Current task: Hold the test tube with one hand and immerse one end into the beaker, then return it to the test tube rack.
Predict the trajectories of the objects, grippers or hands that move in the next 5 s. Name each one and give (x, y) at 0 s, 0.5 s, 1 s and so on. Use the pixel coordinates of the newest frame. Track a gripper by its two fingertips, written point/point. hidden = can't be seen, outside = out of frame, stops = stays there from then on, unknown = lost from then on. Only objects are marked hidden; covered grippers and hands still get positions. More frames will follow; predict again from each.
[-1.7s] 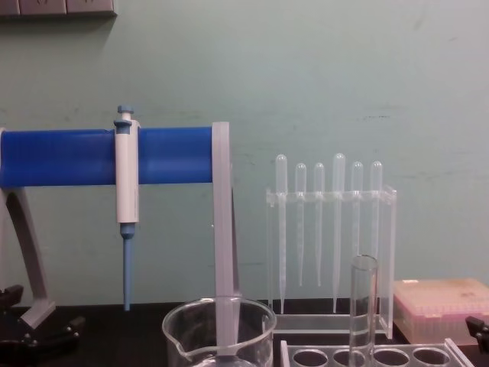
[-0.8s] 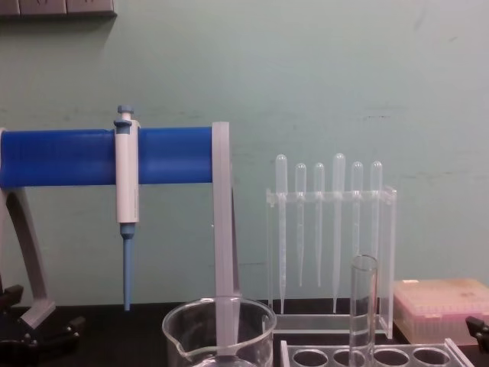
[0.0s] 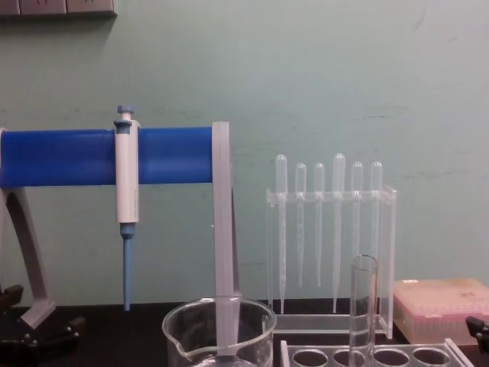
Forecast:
glass test tube: (361, 356) (361, 356) (361, 356) (361, 356) (361, 356) (361, 356) (361, 356) (361, 356) (361, 355) (361, 353) (363, 318)
robot's right gripper: (473, 325)/outside (472, 294)/outside outside (486, 365)/outside (432, 365)/(440, 297) (376, 359)/(390, 290) (347, 347)/(365, 283) (341, 344)/(358, 284) (345, 328)/(354, 296) (351, 318)/(355, 303) (354, 283)/(359, 270)

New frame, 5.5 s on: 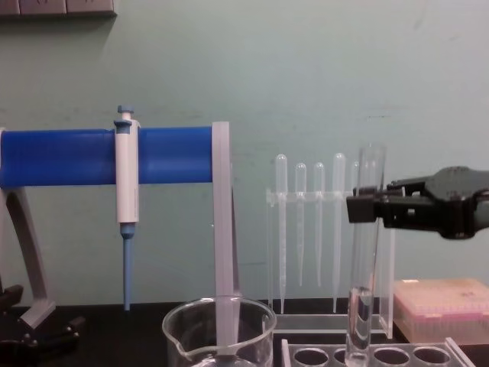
glass test tube: (364, 261) (368, 226) (366, 212) stops
robot's right gripper: (355, 211)/(360, 203) (358, 174)/(362, 168) (356, 160)/(360, 155) stops

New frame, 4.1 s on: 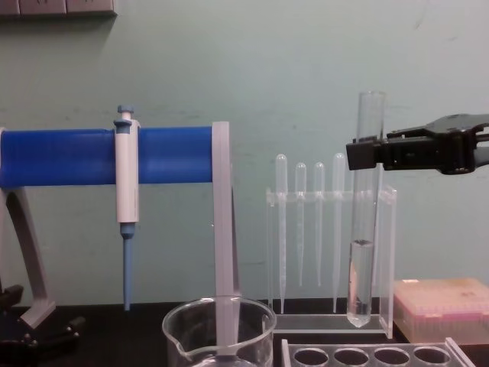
glass test tube: (365, 211) (365, 211) (365, 211) (365, 211) (365, 211) (365, 211) (365, 211) (365, 211) (342, 186) (295, 167) (233, 190)
robot's right gripper: (356, 160)/(360, 154) (356, 160)/(360, 154) (356, 160)/(360, 154) (356, 160)/(360, 154) (356, 160)/(360, 154) (356, 160)/(360, 154) (356, 160)/(360, 154) (356, 160)/(360, 154) (349, 148)/(353, 142) (280, 103)/(286, 99) (223, 137)/(230, 132)

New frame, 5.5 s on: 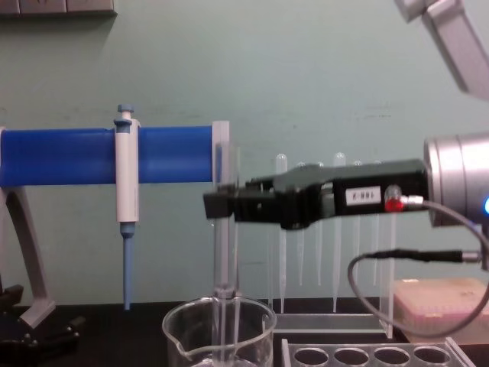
glass test tube: (225, 261) (226, 287) (226, 314) (227, 333) stops
robot's right gripper: (213, 206)/(221, 200) (214, 237)/(221, 228) (213, 266)/(221, 256) (212, 289)/(220, 278) (217, 292)/(224, 281) stops

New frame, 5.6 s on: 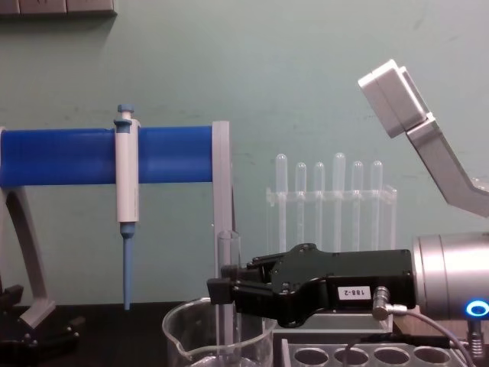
glass test tube: (228, 334) (228, 334) (228, 334) (228, 334) (230, 301) (234, 247) (237, 192) (273, 190) (332, 223) (371, 254) (378, 281)
robot's right gripper: (216, 290)/(224, 280) (216, 290)/(224, 280) (216, 290)/(224, 280) (216, 290)/(224, 280) (216, 290)/(224, 280) (212, 249)/(220, 240) (220, 157)/(227, 150) (268, 108)/(274, 102) (344, 159)/(348, 151) (365, 208)/(368, 199) (375, 224)/(379, 215)

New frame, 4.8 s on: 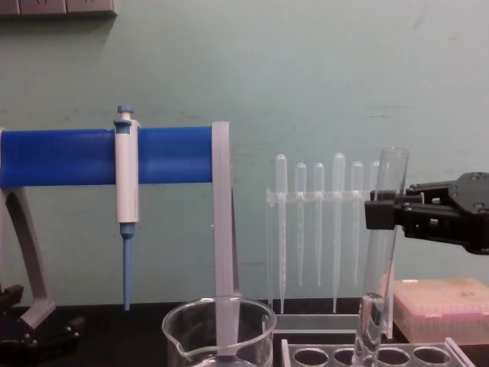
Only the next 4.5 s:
glass test tube: (377, 271) (378, 294) (372, 324) (371, 338) (371, 350) (368, 357) stops
robot's right gripper: (372, 217)/(376, 208) (374, 241)/(378, 232) (365, 274)/(370, 264) (363, 297)/(368, 286) (361, 298)/(367, 283) (353, 297)/(370, 259) (364, 187)/(394, 155) (395, 216)/(447, 200) (401, 281)/(458, 259) (400, 286)/(456, 265)

